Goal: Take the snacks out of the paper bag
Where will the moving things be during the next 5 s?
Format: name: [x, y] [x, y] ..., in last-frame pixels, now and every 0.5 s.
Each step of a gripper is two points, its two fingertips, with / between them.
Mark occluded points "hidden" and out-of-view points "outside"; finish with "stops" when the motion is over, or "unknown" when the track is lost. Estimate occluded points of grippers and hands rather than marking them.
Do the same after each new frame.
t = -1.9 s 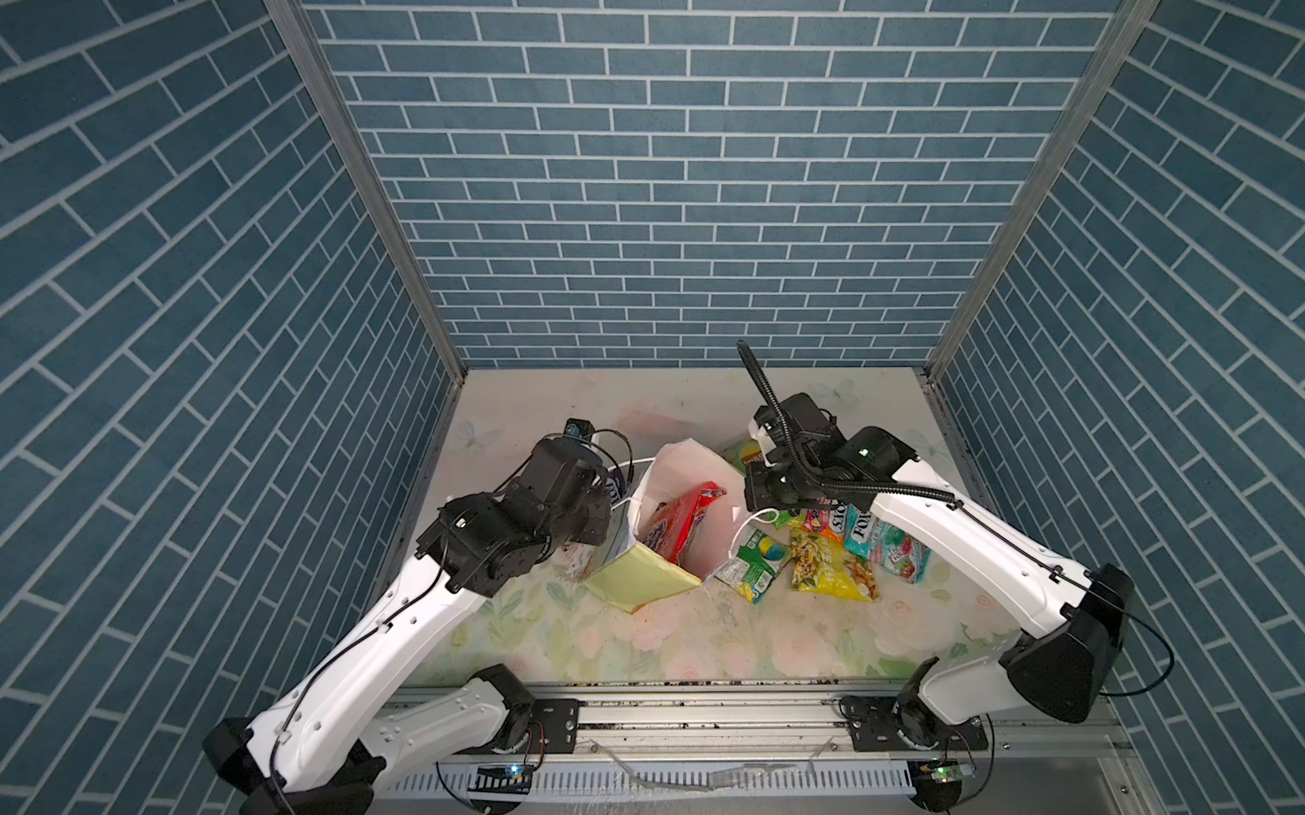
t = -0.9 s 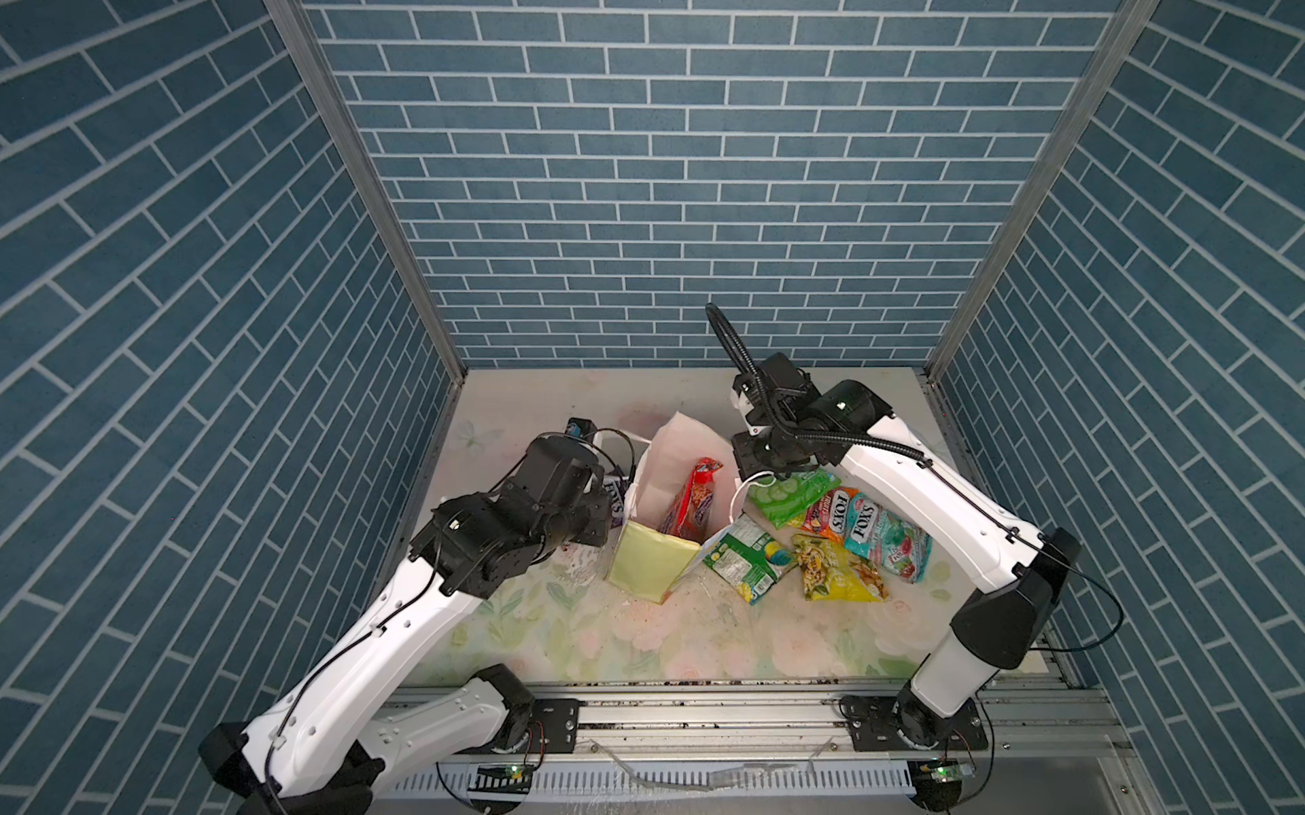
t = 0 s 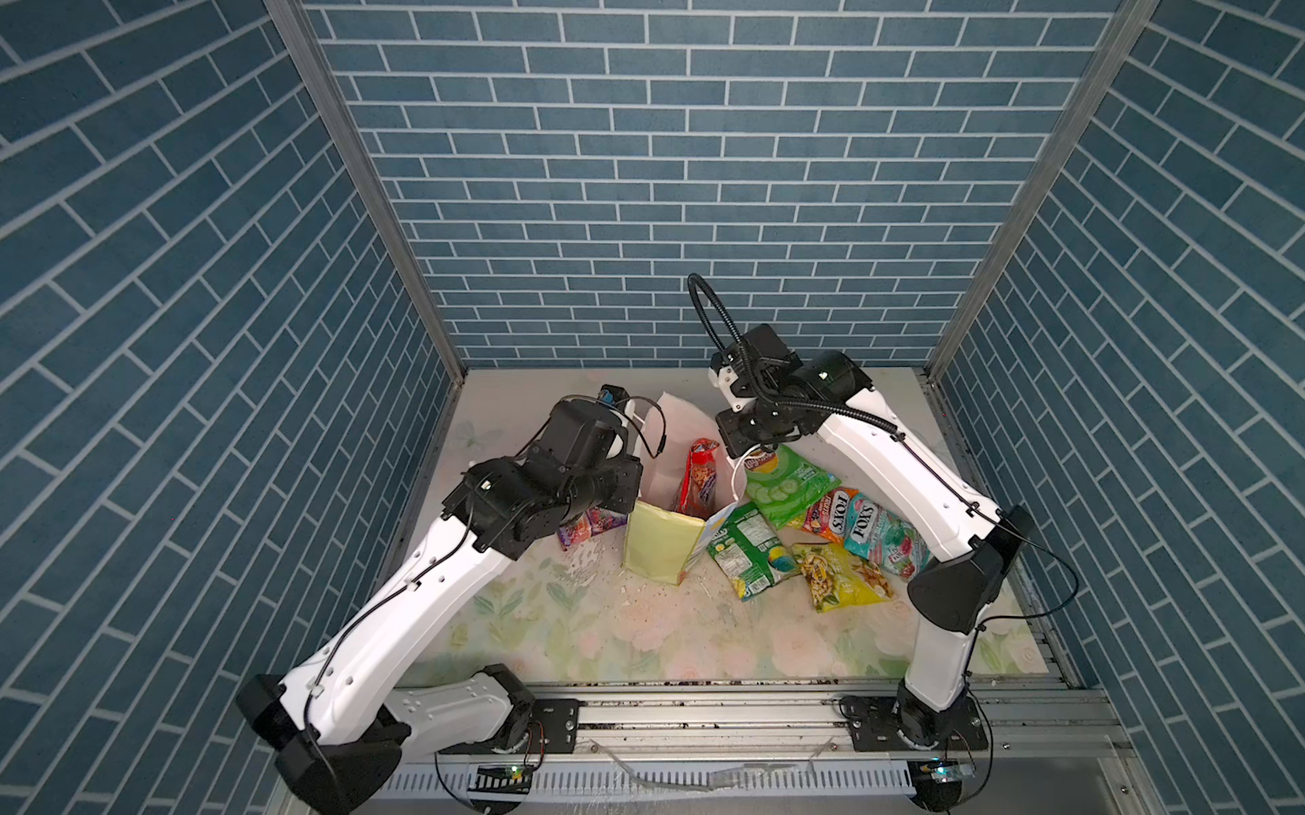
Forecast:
robot's left gripper: [620, 465]/[641, 471] [629, 455]/[649, 462] [622, 443]/[642, 450] [621, 446]/[642, 453] [631, 461]/[631, 461] [636, 461]/[637, 461] stops
robot's right gripper: [728, 439]/[728, 439] [725, 437]/[725, 437] [722, 436]/[722, 436] [721, 435]/[721, 435] [722, 434]/[723, 433] [713, 390]/[726, 387] [680, 476]/[700, 473] [684, 477]/[708, 474] [685, 475]/[704, 472] [692, 474]/[692, 474] [691, 466]/[691, 466]

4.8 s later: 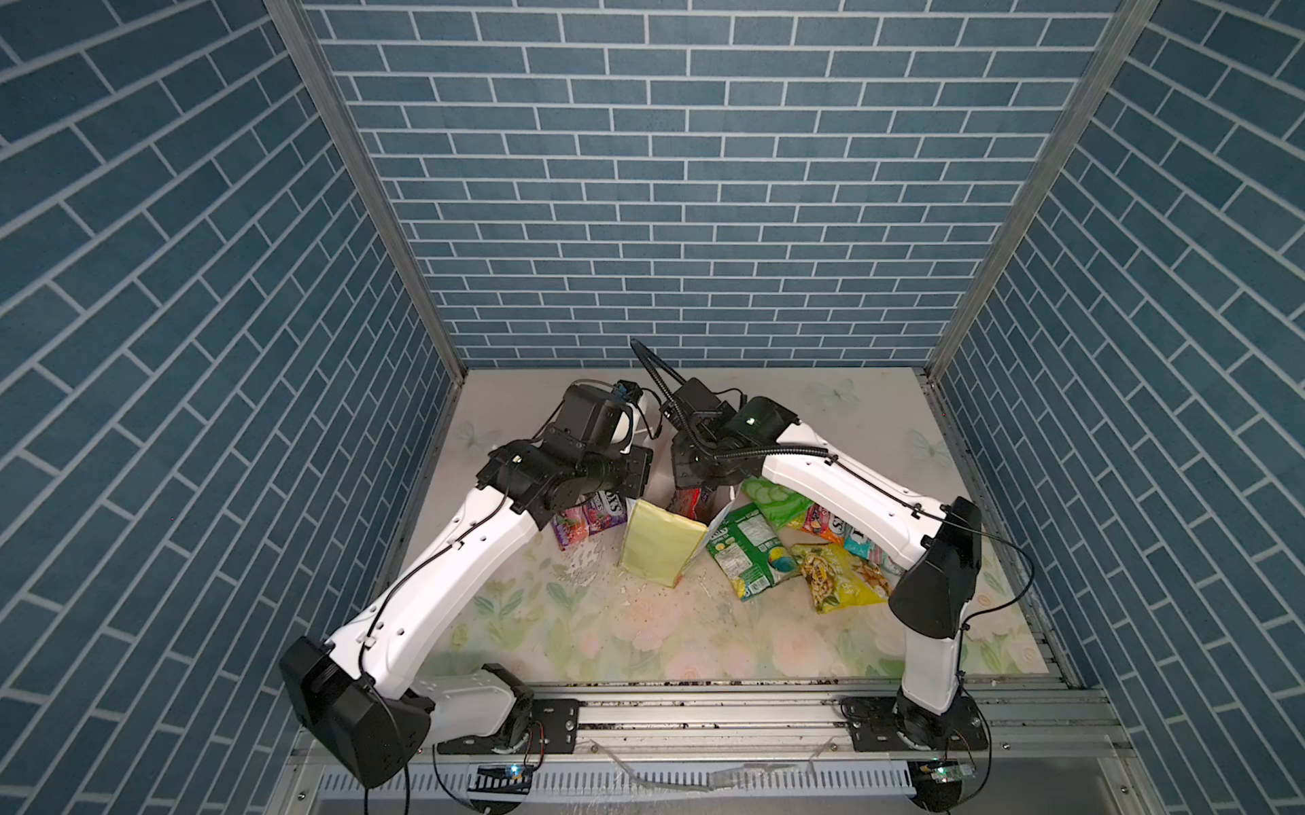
large red snack bag: [687, 499] [687, 496] [686, 489] [689, 482] [687, 476] [681, 471] [681, 476] [679, 485] stops
robot's right gripper: [692, 471]/[692, 471] [688, 461]/[688, 461] [682, 453]/[682, 453] [683, 446]/[683, 446] [682, 434]/[682, 434] [674, 427]/[674, 427] [675, 432]/[675, 432] [670, 442]/[670, 442] [668, 435]/[681, 435] [684, 416]/[698, 417] [659, 399]/[664, 401]

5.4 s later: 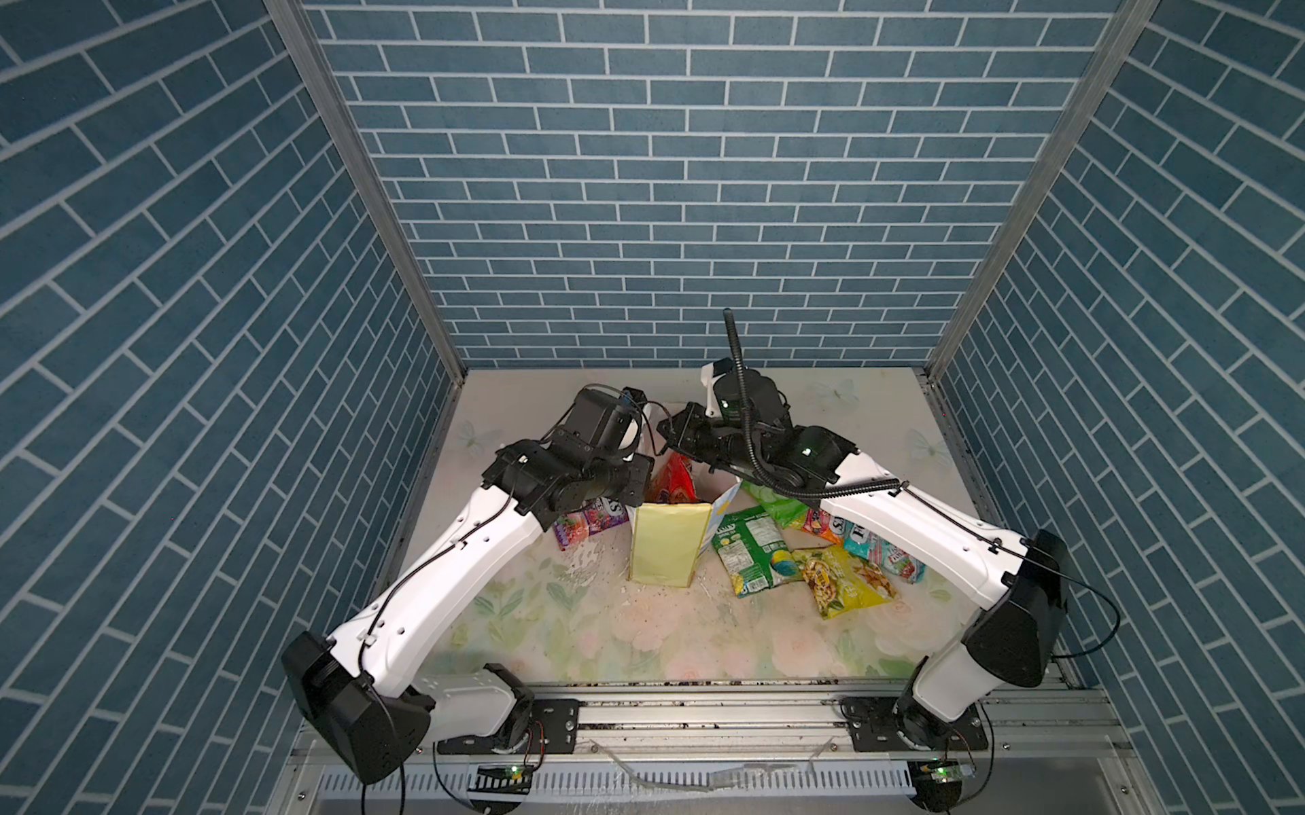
paper bag: [677, 501] [676, 500] [676, 499] [679, 498] [677, 494] [675, 490] [674, 486] [672, 482] [670, 473] [668, 467] [668, 458]
large red snack bag: [675, 497] [675, 497] [676, 498] [679, 498] [681, 491] [683, 485] [682, 475] [680, 464] [676, 449] [675, 437] [677, 419]
robot's right gripper: [658, 427]/[660, 428] [676, 449]/[687, 452] [666, 461]/[691, 466] [663, 469]/[688, 471] [679, 470]/[679, 470] [682, 458]/[682, 458] [683, 439]/[683, 439] [676, 427]/[676, 427] [661, 418]/[661, 418] [662, 400]/[662, 400] [656, 390]/[656, 390]

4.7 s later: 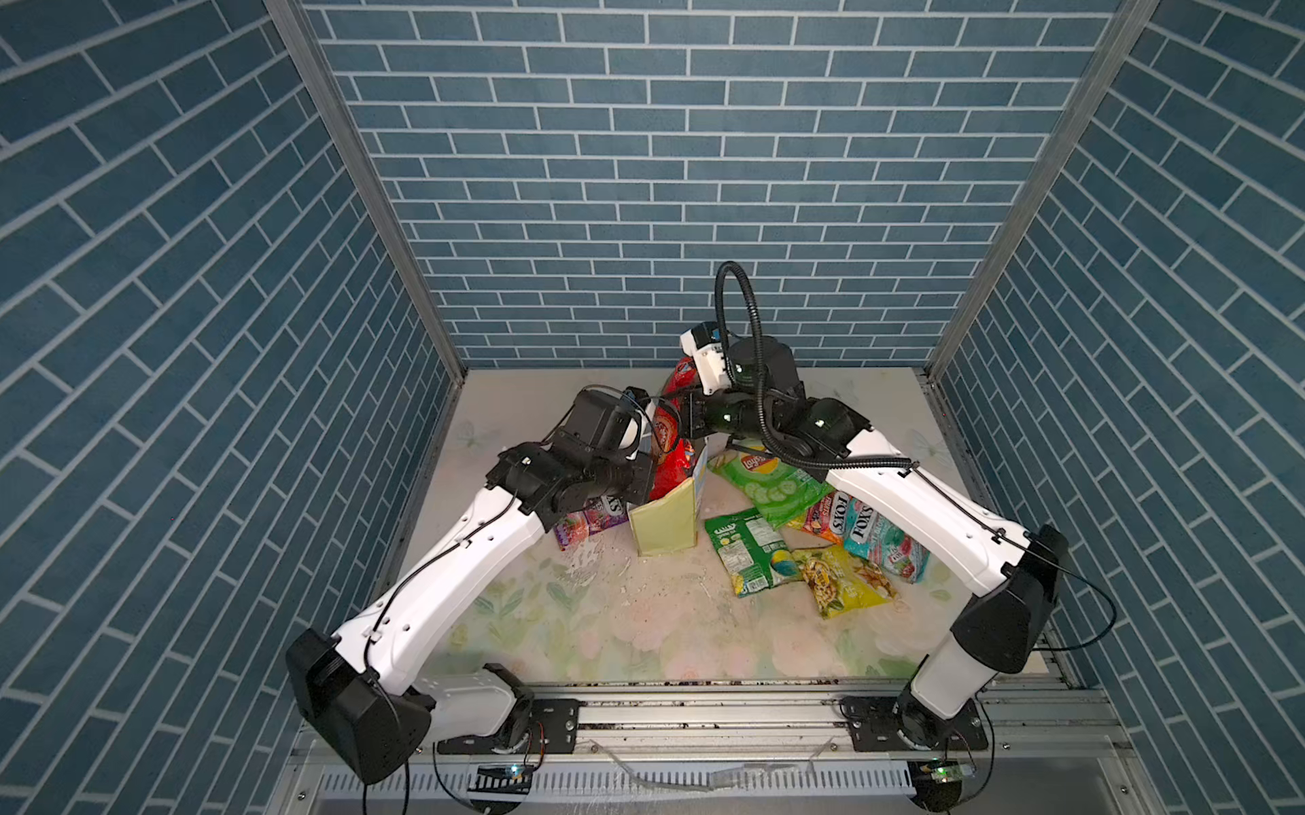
paper bag: [667, 467] [668, 453] [671, 452] [671, 458] [675, 477] [668, 479] [665, 478] [668, 466] [663, 461] [664, 442] [672, 425]
large red snack bag: [675, 434] [678, 410] [683, 390] [689, 381] [718, 361] [811, 411] [826, 459] [777, 512] [739, 553] [715, 563] [717, 573]
robot's left gripper: [649, 470]/[650, 470] [644, 472]/[646, 472] [643, 473]/[644, 473] [636, 475]/[638, 475] [631, 474]/[633, 474] [617, 473]/[618, 473] [614, 467]/[615, 467] [625, 448]/[626, 448] [624, 441]/[625, 441] [629, 418]/[631, 418] [629, 408]/[630, 408]
robot's right gripper: [661, 399]/[661, 399] [658, 378]/[658, 378] [671, 345]/[671, 345] [686, 336]/[686, 336] [720, 308]/[720, 308] [827, 338]/[827, 338] [828, 419]/[828, 419] [783, 483]/[783, 483] [736, 521]/[736, 521] [702, 532]/[702, 532] [714, 545]/[714, 545]

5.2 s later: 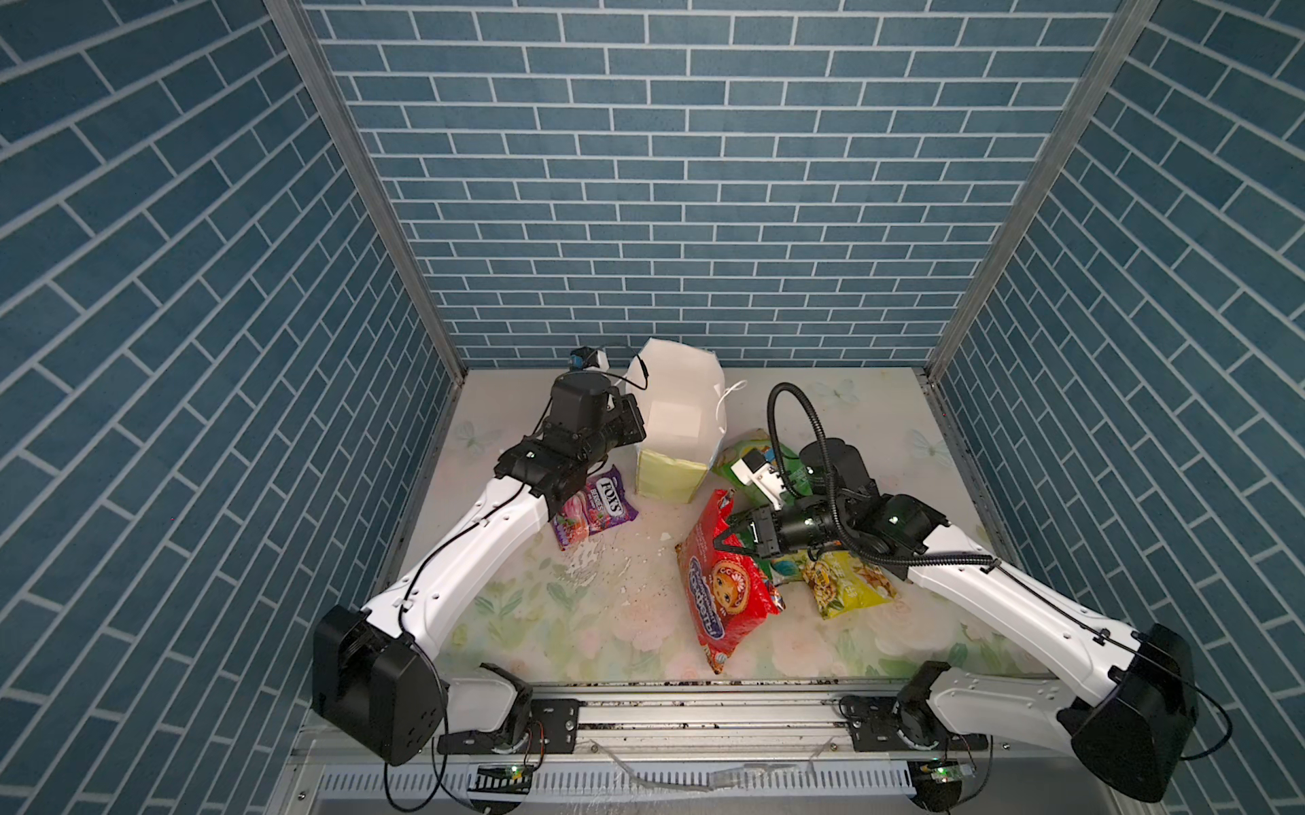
large red snack bag: [724, 577] [720, 573] [712, 571] [698, 565] [685, 571] [701, 595] [677, 593] [681, 587] stops
robot's left gripper: [633, 405]/[635, 405] [628, 406]/[641, 403] [625, 393]/[650, 389] [577, 390]/[605, 389] [545, 428]/[576, 428] [529, 467]/[561, 467] [521, 507]/[551, 505] [526, 510]/[555, 509] [520, 506]/[555, 505] [483, 506]/[541, 501] [503, 490]/[554, 489]
robot's right gripper: [714, 545]/[714, 545] [711, 546]/[711, 546] [708, 544]/[708, 544] [695, 533]/[695, 533] [679, 545]/[679, 545] [724, 560]/[724, 560] [702, 550]/[702, 550] [711, 540]/[712, 540] [746, 506]/[761, 508] [841, 504]/[867, 507] [867, 520]/[896, 524]

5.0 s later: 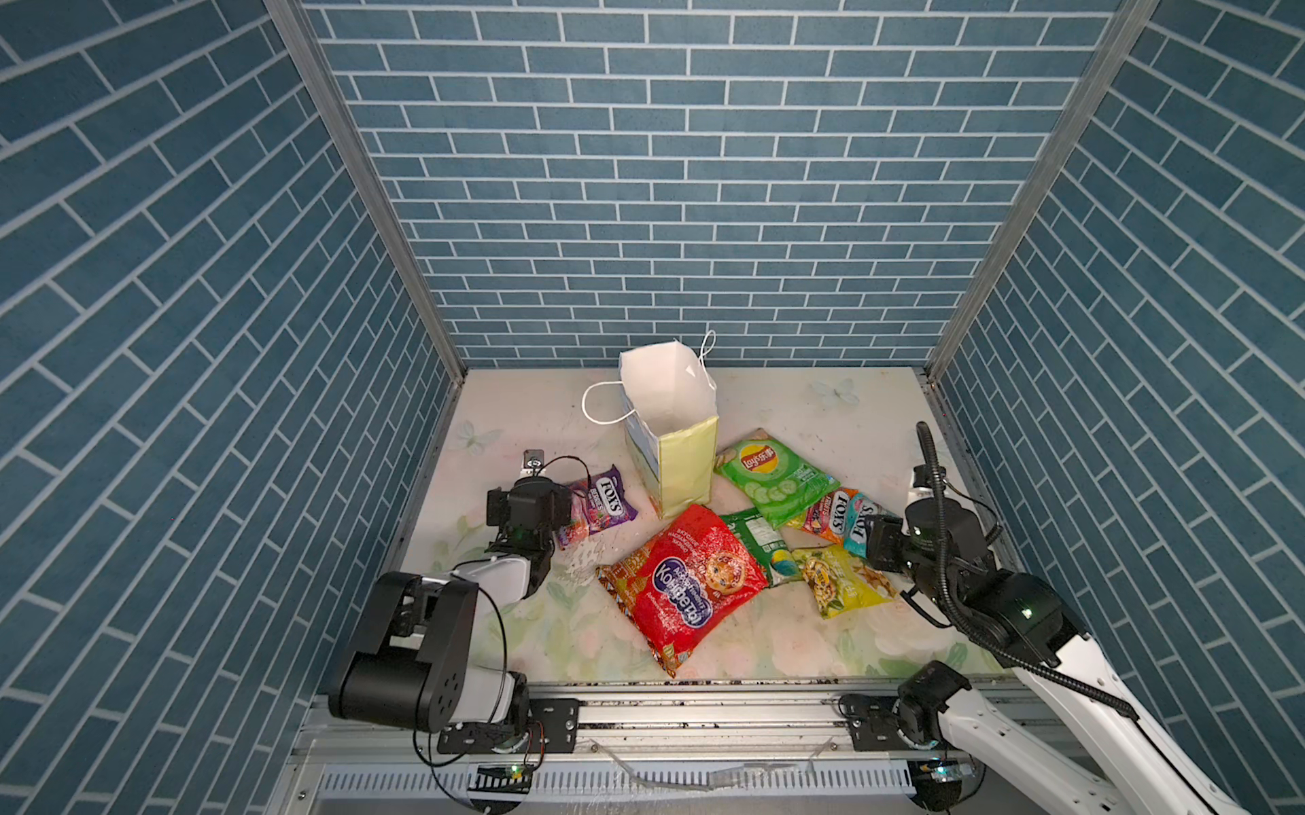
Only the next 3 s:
robot's right gripper: [867, 520]/[896, 524] [902, 518]/[937, 526] [907, 519]/[946, 530] [885, 483]/[922, 492] [885, 482]/[918, 489] [860, 480]/[907, 484] [861, 480]/[908, 483]

